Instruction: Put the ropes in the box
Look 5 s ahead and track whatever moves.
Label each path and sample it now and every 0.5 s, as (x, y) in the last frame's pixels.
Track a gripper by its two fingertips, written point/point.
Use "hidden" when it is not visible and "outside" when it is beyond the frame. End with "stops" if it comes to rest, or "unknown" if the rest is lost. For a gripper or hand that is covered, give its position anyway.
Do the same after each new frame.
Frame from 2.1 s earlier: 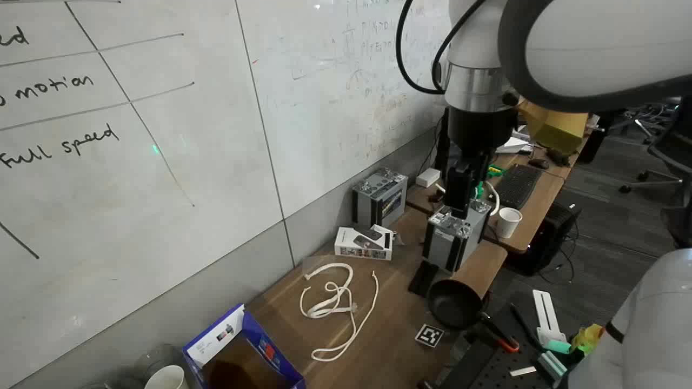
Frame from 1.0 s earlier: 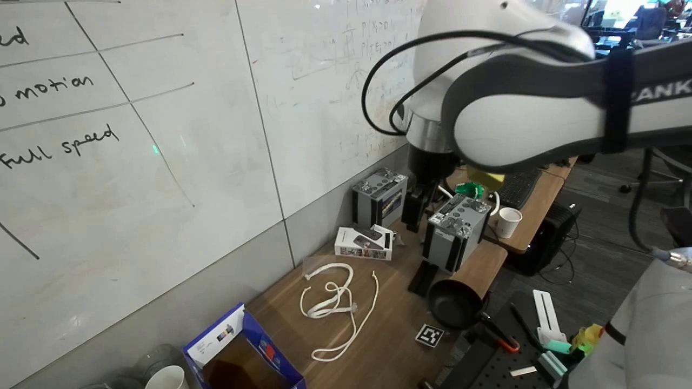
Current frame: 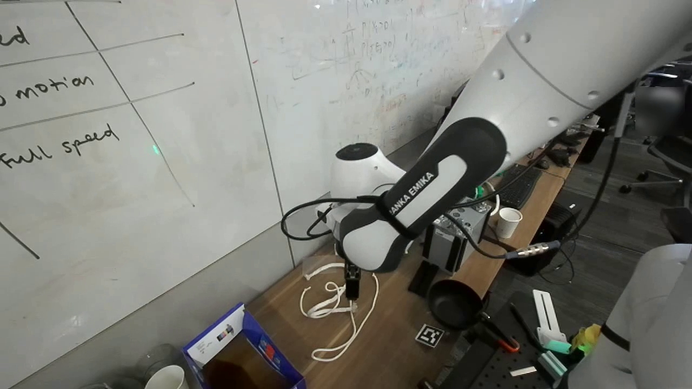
thick white braided rope: (331, 291) (331, 291) (331, 291) (331, 291) (331, 291) (331, 291) (331, 291) (333, 294) (337, 305) (313, 294) (288, 255)
gripper: (352, 266)/(352, 296) (334, 271)/(340, 300) (323, 272)/(327, 298) (326, 285)/(328, 309) (323, 291)/(325, 315) (321, 293)/(322, 317) (321, 298)/(322, 315) (327, 307)/(327, 310) (335, 312)/(335, 314) (308, 286)/(307, 288) (280, 233)/(278, 234)

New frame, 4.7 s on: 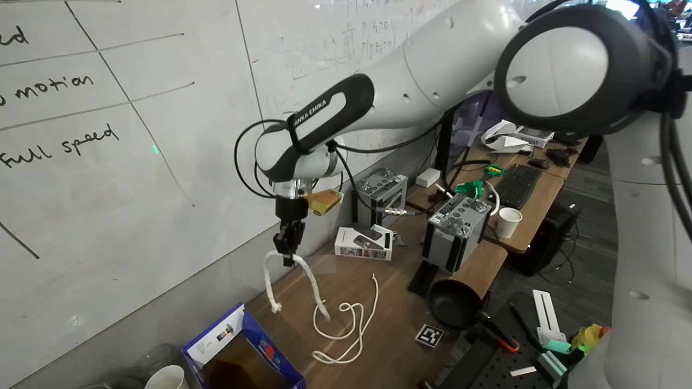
thick white braided rope: (295, 282) (282, 236) (259, 242) (241, 280) (223, 318) (207, 353) (223, 355) (239, 357) (250, 363) (253, 372) (253, 372)
gripper: (292, 263)/(290, 265) (273, 210)/(270, 212) (236, 198)/(230, 200) (166, 250)/(158, 253) (176, 301)/(170, 305) (180, 310)/(174, 314) (216, 315)/(211, 318) (236, 327)/(232, 331) (253, 328)/(239, 342) (277, 294)/(247, 322) (325, 278)/(312, 309)

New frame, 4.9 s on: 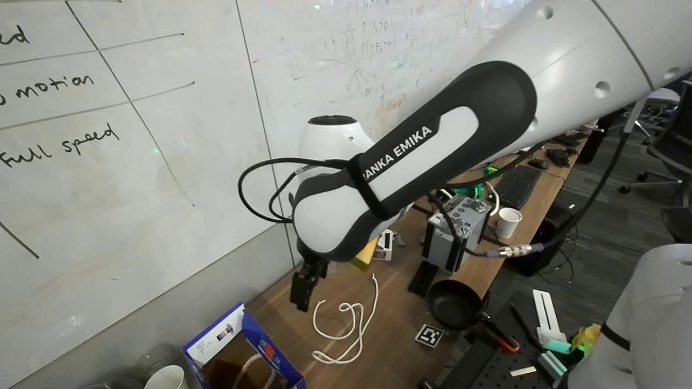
gripper: (321, 276)/(304, 307) (344, 292)/(347, 324) (343, 299)/(358, 329) (336, 309)/(350, 339) (336, 332)/(356, 355) (341, 314)/(360, 335) (347, 321)/(367, 341) stops

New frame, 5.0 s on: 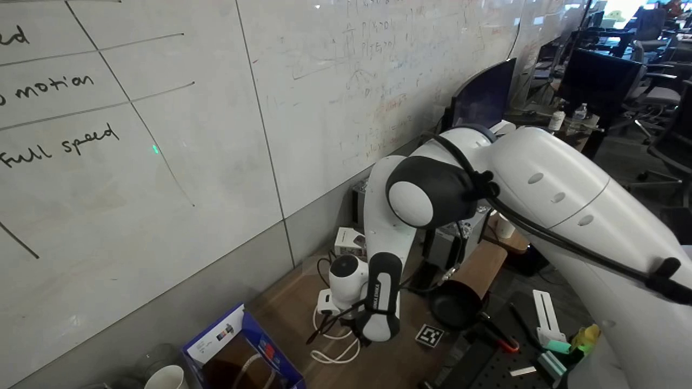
thin white rope: (345, 325) (345, 325) (345, 325) (345, 325) (344, 325) (342, 324) (339, 323) (341, 336) (355, 360) (319, 339) (282, 322)
gripper: (344, 324)/(363, 343) (344, 325)/(362, 344) (344, 325)/(362, 344) (344, 323)/(361, 342) (345, 321)/(362, 340) (347, 324)/(358, 337) (350, 328)/(352, 330) (354, 343)/(355, 344) (365, 367)/(366, 367) (321, 335)/(322, 336) (261, 285)/(260, 285)

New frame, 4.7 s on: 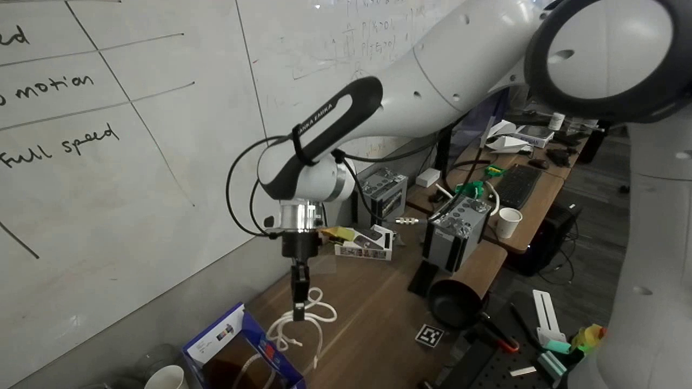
thin white rope: (301, 326) (273, 320) (245, 315) (234, 323) (236, 341) (236, 352) (237, 367) (240, 385) stops
gripper: (300, 318)/(300, 319) (246, 274)/(245, 275) (224, 288)/(223, 288) (209, 313)/(207, 314) (218, 332)/(217, 334) (218, 342)/(216, 344) (220, 355)/(213, 360) (257, 327)/(236, 349) (325, 262)/(312, 291) (372, 228)/(358, 258) (443, 206)/(424, 235)

